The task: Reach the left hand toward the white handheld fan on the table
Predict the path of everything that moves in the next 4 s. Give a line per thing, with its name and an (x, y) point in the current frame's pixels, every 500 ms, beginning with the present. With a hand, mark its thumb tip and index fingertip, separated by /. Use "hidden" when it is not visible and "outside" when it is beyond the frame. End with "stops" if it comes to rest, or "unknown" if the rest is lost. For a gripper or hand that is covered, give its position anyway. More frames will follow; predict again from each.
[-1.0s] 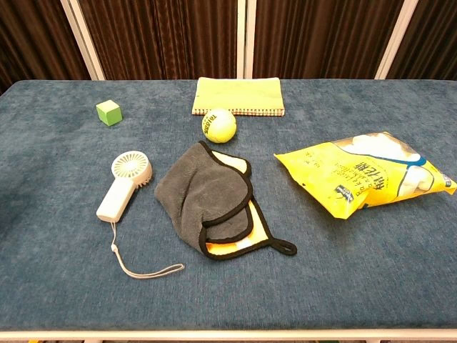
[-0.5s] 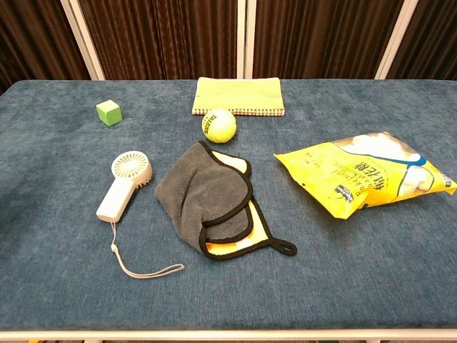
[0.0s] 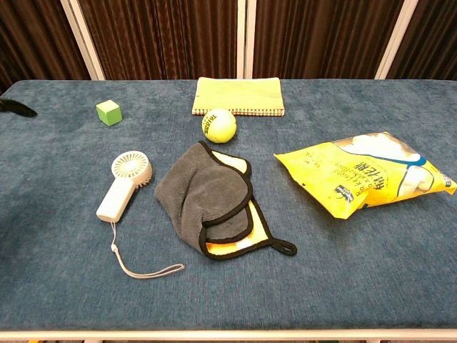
robot hand: (0, 171)/(36, 114) (58, 229)/(102, 179) (71, 224)/(112, 178) (77, 222)/(117, 177) (78, 222)/(119, 177) (79, 222)/(120, 178) (80, 224)/(121, 180) (81, 226)/(123, 182) (81, 226)/(124, 182)

